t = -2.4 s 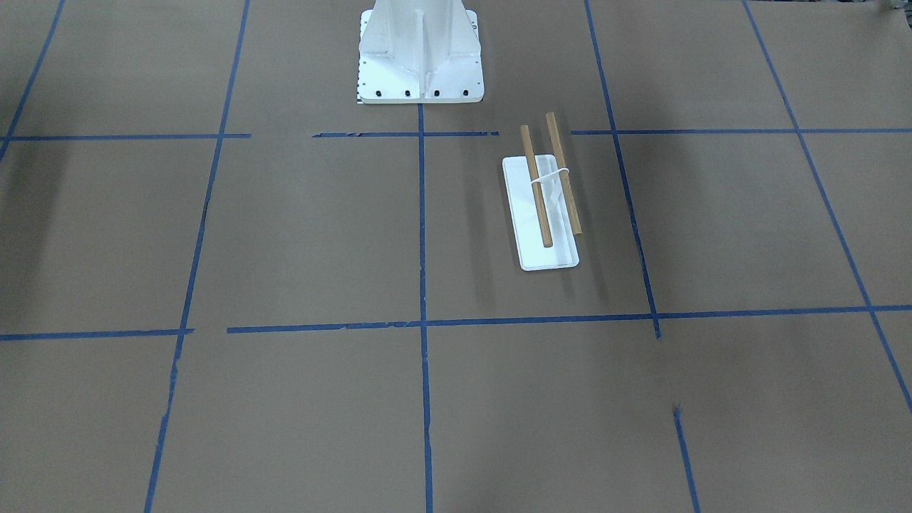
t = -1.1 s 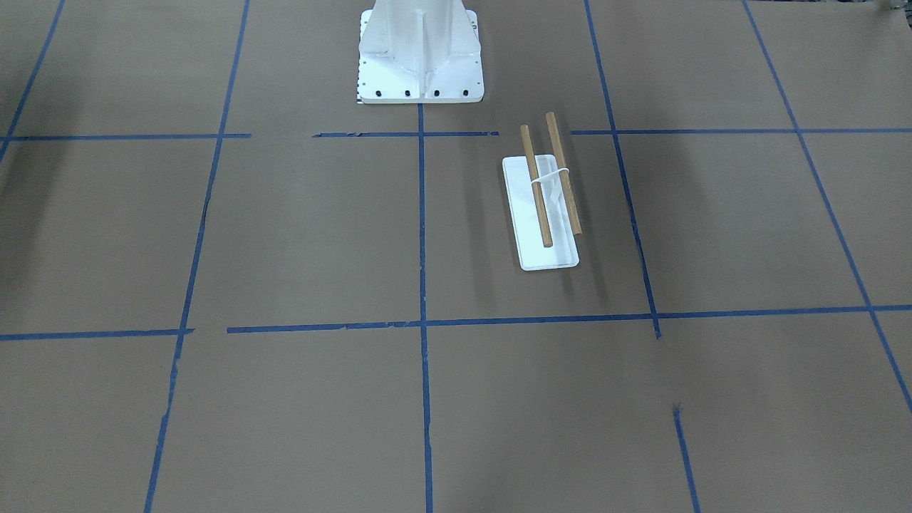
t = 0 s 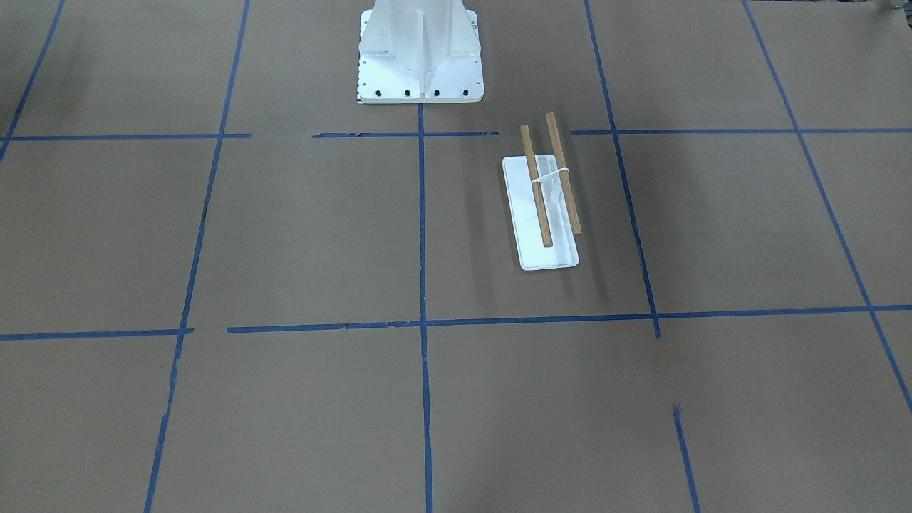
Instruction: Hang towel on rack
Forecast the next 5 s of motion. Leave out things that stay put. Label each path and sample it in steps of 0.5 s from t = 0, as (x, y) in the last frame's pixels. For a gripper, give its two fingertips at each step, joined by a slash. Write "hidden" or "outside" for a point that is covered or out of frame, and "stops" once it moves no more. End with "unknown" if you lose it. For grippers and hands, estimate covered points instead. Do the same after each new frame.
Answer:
purple towel: hidden hidden hidden hidden hidden hidden hidden hidden (209, 249) (292, 232) (399, 203)
robot's left gripper: outside outside outside outside outside outside outside outside/(891, 199) (806, 229)/(756, 209) (630, 213)/(599, 209) (511, 197)/(486, 200)
robot's right gripper: outside outside outside outside outside outside outside outside (137, 196)/(136, 196) (316, 172)/(316, 173) (392, 143)/(392, 144)

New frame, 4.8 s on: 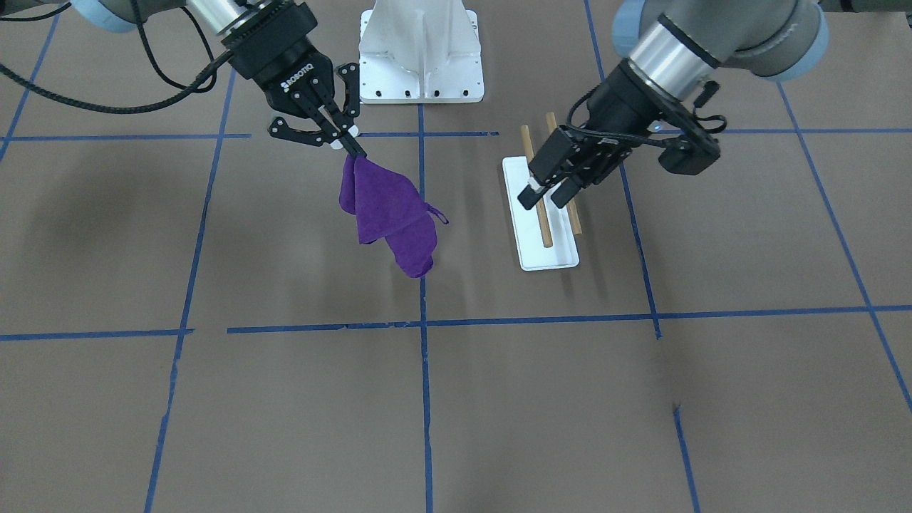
purple towel: (389, 212) (416, 190) (419, 185) (419, 183) (444, 185) (484, 190) (524, 194) (540, 199) stops
robot's left gripper: (539, 201)/(509, 202) (489, 191)/(465, 196) (468, 179)/(448, 183) (454, 184)/(453, 184) (456, 183)/(455, 183) (502, 169)/(501, 169) (599, 168)/(598, 168) (644, 178)/(642, 177) (691, 189)/(661, 177) (850, 211)/(799, 193) outside/(893, 180)
robot's right gripper: (372, 153)/(372, 154) (407, 131)/(406, 132) (411, 125)/(410, 125) (411, 124)/(411, 125) (410, 131)/(398, 140) (348, 169)/(293, 189) (244, 201)/(183, 218) (158, 216)/(92, 233) (81, 222)/(11, 228) outside outside

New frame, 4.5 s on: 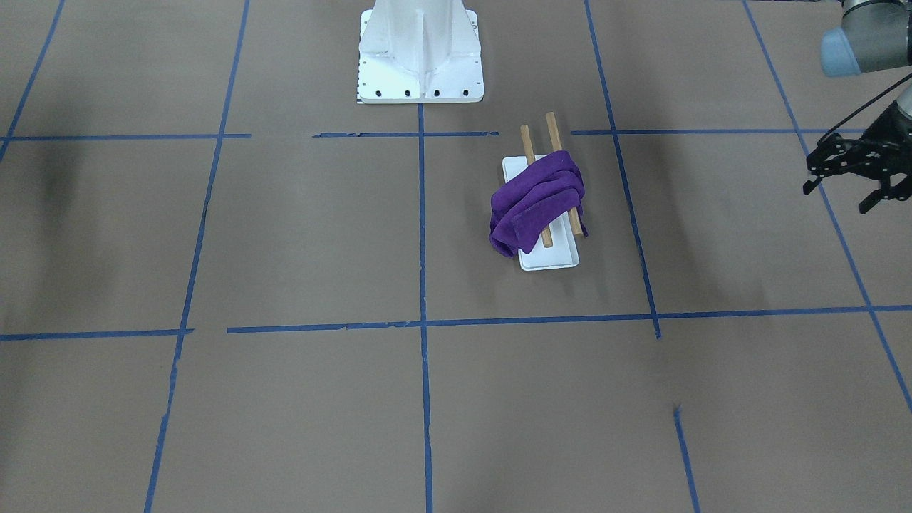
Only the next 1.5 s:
robot's left gripper: (856, 211)/(804, 192) outside/(895, 180) outside/(906, 168) outside/(907, 169)

